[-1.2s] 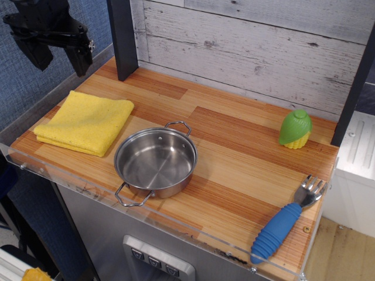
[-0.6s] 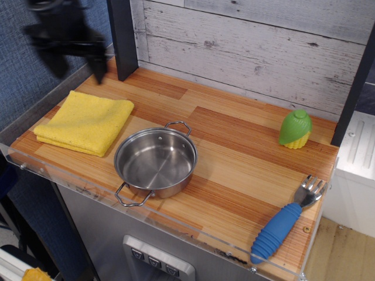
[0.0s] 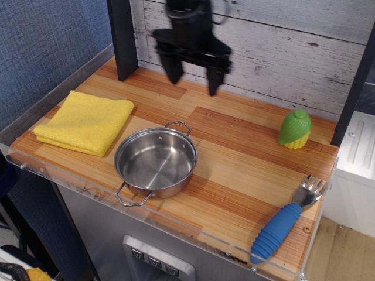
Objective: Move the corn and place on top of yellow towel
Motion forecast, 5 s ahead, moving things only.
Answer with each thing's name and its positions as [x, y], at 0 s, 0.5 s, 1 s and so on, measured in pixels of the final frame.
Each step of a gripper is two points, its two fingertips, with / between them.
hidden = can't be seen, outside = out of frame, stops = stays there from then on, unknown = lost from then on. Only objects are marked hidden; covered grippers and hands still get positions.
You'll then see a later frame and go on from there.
green and yellow toy corn: [295, 129] [295, 129] [295, 129] [295, 129] [294, 128] [292, 126] [286, 117] [275, 98] [203, 79] [118, 74] [82, 91]
black robot gripper: [174, 83]/[212, 95] [219, 91]/[256, 106] [244, 104]/[280, 121] [269, 117]/[304, 136] [273, 124]/[304, 142] [272, 129]/[299, 146] [266, 124]/[292, 140] [254, 104]/[282, 119] [186, 86]/[213, 99] [105, 84]/[131, 93] [69, 101]/[94, 109]

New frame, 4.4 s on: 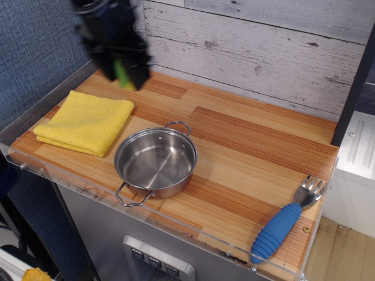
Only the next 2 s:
green and yellow toy corn: [125, 71] [89, 87] [68, 100] [68, 106] [70, 109]
black robot gripper: [112, 80]/[138, 90] [76, 98]/[102, 106] [55, 114]/[81, 121] [56, 126]/[83, 134] [54, 123]/[85, 130]

